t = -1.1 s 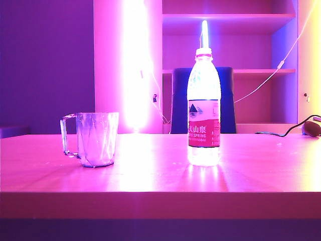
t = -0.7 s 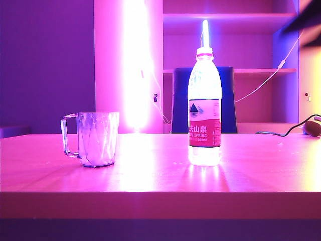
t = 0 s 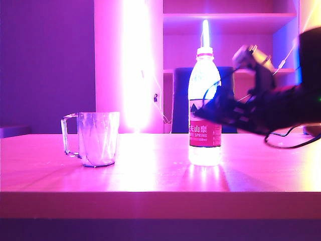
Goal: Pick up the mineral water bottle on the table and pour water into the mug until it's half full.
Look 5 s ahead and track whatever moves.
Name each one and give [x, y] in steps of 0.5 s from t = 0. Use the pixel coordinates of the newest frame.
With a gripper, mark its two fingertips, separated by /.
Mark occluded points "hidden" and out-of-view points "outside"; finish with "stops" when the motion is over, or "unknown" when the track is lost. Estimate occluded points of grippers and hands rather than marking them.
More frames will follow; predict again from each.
clear water bottle with red label: [205, 109] [197, 108] [184, 104] [175, 93] [171, 87] [172, 81] [174, 79] [176, 78] [177, 85] [206, 101] [244, 108]
robot's right gripper: [196, 115]/[223, 122] [181, 123]/[197, 127] [172, 124]/[186, 116] [183, 115]/[190, 99] [181, 103]/[184, 85] [185, 94]/[185, 76] [188, 92]/[187, 73] [190, 90]/[188, 72] [182, 101]/[187, 83] [203, 125]/[223, 120] [240, 124]/[264, 126]

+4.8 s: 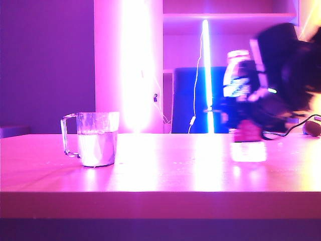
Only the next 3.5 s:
robot's right gripper: [232, 123]/[253, 124] [226, 125]/[262, 130] [250, 107]/[292, 113] [299, 26]/outside outside outside outside outside

